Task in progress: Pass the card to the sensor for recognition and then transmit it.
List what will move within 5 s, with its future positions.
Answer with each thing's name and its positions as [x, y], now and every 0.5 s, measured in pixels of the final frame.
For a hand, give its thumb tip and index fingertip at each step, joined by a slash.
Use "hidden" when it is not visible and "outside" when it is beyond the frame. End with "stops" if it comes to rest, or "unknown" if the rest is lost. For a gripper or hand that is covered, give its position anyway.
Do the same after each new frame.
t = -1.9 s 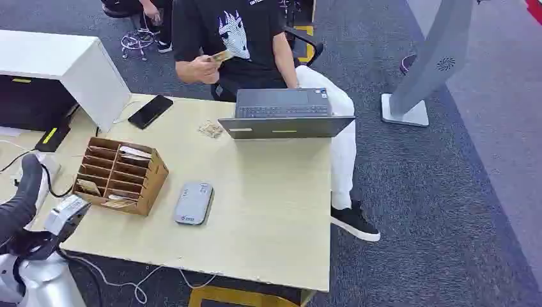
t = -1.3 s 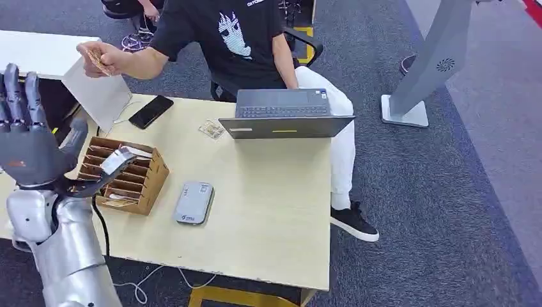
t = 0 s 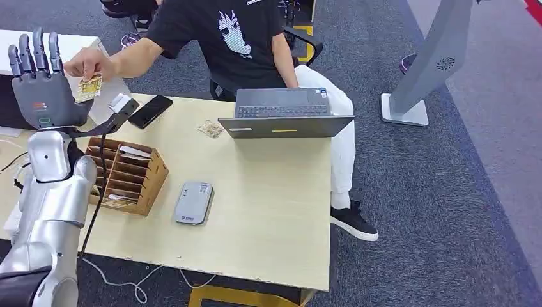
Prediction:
yellow patterned card: [89, 87] [85, 81] [83, 77] [101, 87] [143, 116] [185, 145] [182, 171] [169, 178] [169, 188] [170, 198] [174, 199]
robot hand: [90, 98]/[53, 33] [85, 86]/[70, 57] [82, 79]/[80, 71] [98, 91]/[97, 82] [141, 122]/[141, 110] [183, 153]/[185, 138] [175, 181]/[176, 169] [163, 184]/[165, 176] [166, 193]/[166, 185] [168, 202]/[167, 194] [172, 203]/[171, 195]
human hand on the left: [87, 77]/[75, 75] [86, 73]/[74, 72] [160, 58]/[155, 60] [277, 47]/[280, 52] [284, 66]/[289, 70] [292, 84]/[297, 88] stops

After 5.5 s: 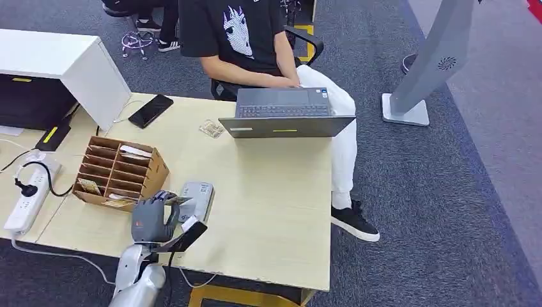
yellow patterned card: [178, 200] [174, 204] [160, 187] [143, 145] [128, 97] [98, 62] [93, 61] [162, 102] [208, 130] [212, 131] [214, 130]
gray card reader: [194, 203] [202, 205] [207, 206] stops
robot hand: [176, 204]/[174, 196] [172, 207]/[171, 200] [161, 190]/[160, 182] [145, 150]/[144, 140] [125, 107]/[124, 94] [94, 69]/[92, 58] [90, 69]/[88, 57] [106, 80]/[91, 41] [133, 81]/[94, 22] [164, 90]/[118, 24] [160, 124]/[150, 55]
human hand on the left: [293, 81]/[299, 87] [294, 82]/[299, 88] [294, 82]/[300, 88] [261, 64]/[267, 69] [166, 52]/[168, 59] [102, 56]/[100, 65] [93, 54]/[94, 64] [161, 95]/[161, 104] [211, 121]/[203, 133] [216, 121]/[207, 135] [216, 121]/[210, 133]

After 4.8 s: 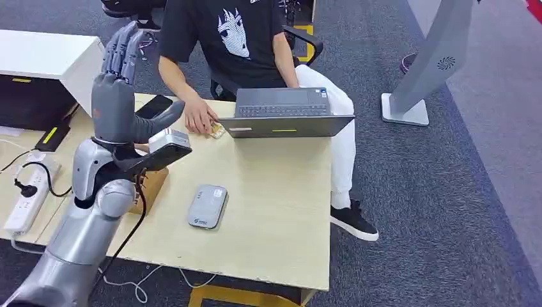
yellow patterned card: [214, 131] [213, 130] [211, 133] [204, 141] [205, 136] [206, 132] stops
robot hand: [182, 102]/[140, 31] [132, 143]/[154, 77] [110, 131]/[130, 68] [107, 138]/[130, 77] [93, 161]/[116, 104] [82, 179]/[105, 125] [88, 178]/[108, 124] [94, 176]/[111, 124] [102, 175]/[116, 123] [116, 170]/[129, 124] [130, 165]/[143, 125]
human hand on the left: [217, 121]/[210, 133] [214, 122]/[211, 133] [208, 128]/[206, 136] [202, 138]/[195, 143] [203, 131]/[194, 139] [210, 122]/[199, 132] [237, 102]/[230, 111] [264, 83]/[262, 91] [286, 68]/[287, 75] stops

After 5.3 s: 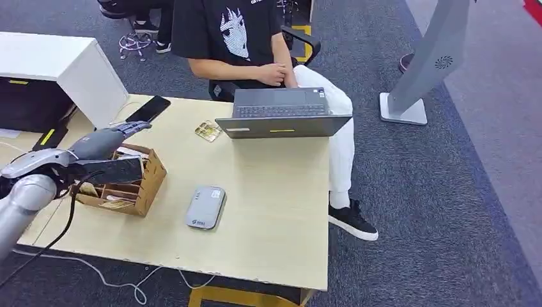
robot hand: [138, 162]/[151, 126] [93, 164]/[113, 127] [69, 142]/[85, 98] [92, 151]/[108, 108] [99, 152]/[115, 111] [106, 154]/[121, 113] [113, 155]/[127, 116] [118, 154]/[133, 116] [123, 153]/[139, 115] [125, 157]/[140, 121] [125, 159]/[141, 124]

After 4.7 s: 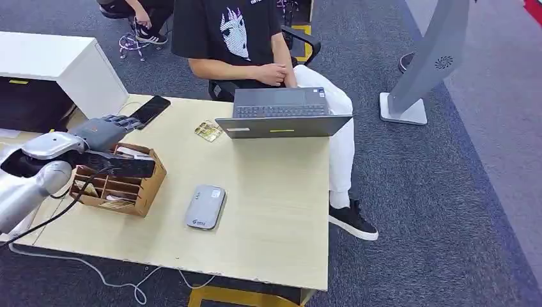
robot hand: [125, 159]/[141, 124] [125, 159]/[141, 124] [124, 160]/[141, 125] [126, 165]/[142, 131] [123, 169]/[138, 139] [124, 170]/[135, 141] [131, 168]/[139, 137] [138, 166]/[147, 133] [144, 163]/[153, 131] [143, 163]/[150, 140] [141, 162]/[147, 148]

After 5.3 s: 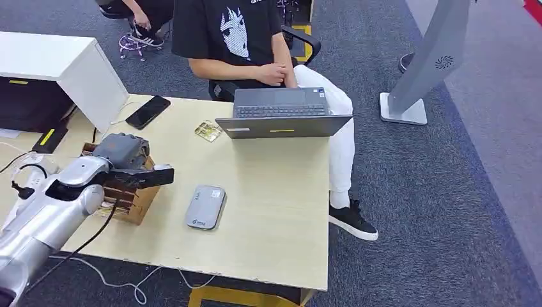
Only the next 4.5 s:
wooden card organizer: [114, 182] [115, 188] [115, 194] [119, 194] [124, 188] [127, 180] [131, 177] stops
white card: hidden hidden hidden [133, 128] [130, 112] [129, 105] [119, 102] [100, 95] [78, 87] [65, 82]
robot hand: [141, 161]/[145, 153] [140, 161]/[144, 153] [139, 161]/[143, 153] [137, 144]/[139, 135] [134, 115]/[136, 107] [133, 108]/[135, 100] [121, 105]/[124, 96] [102, 98]/[103, 88] [82, 90]/[81, 80] [69, 85]/[68, 75]
human hand on the left: [285, 67]/[285, 74] [221, 99]/[216, 106] [157, 131]/[146, 138] [131, 146]/[115, 151] [131, 147]/[114, 150] [137, 142]/[122, 144] [129, 112]/[120, 124] [104, 92]/[103, 106] [77, 77]/[83, 90] [60, 68]/[71, 80]

